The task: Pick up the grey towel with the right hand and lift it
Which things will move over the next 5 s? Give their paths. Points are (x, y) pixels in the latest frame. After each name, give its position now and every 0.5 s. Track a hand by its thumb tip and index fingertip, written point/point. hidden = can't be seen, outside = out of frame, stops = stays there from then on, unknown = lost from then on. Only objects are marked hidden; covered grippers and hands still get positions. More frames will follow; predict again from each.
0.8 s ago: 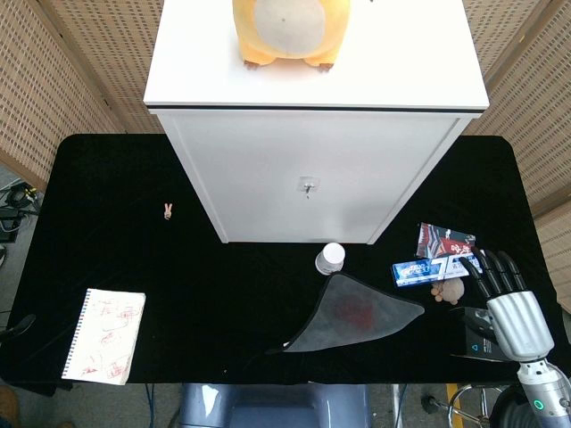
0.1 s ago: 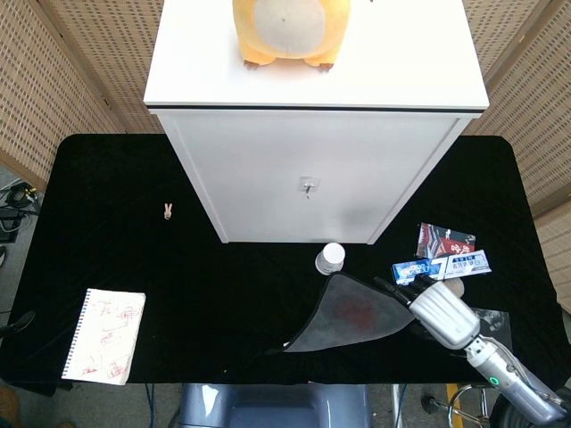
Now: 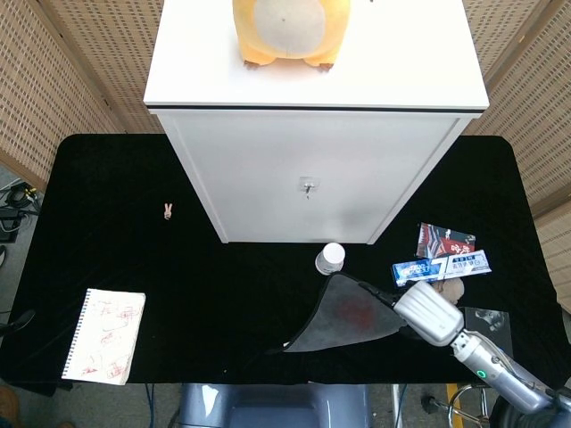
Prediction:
grey towel: (352, 317) (352, 317) (352, 317) (353, 316) (355, 316) (358, 315) (344, 304) (333, 285) (332, 267) (335, 262) (335, 260)
right robot hand: (401, 331)/(360, 284) (361, 353)/(315, 317) (338, 358)/(297, 331) (337, 354)/(305, 328) (337, 349)/(315, 327) (341, 346)/(325, 329) (339, 328)/(325, 303) (338, 304)/(328, 272) (339, 285)/(336, 250) (339, 276)/(339, 241) (340, 273)/(341, 236)
left robot hand: (34, 311)/(0, 257) (37, 308)/(2, 250) (37, 307)/(4, 248) (38, 307)/(7, 246) stops

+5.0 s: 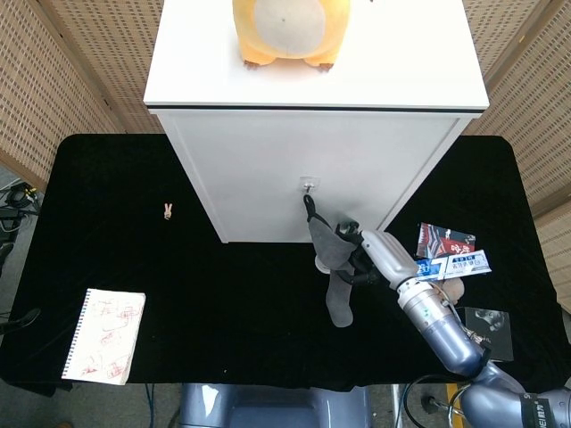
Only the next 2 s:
grey towel: (335, 260) (337, 261) (339, 258) (336, 257) (321, 261)
right robot hand: (340, 273)/(341, 236) (341, 273)/(342, 236) (342, 270)/(342, 233) (343, 271)/(341, 231) (343, 286)/(335, 233)

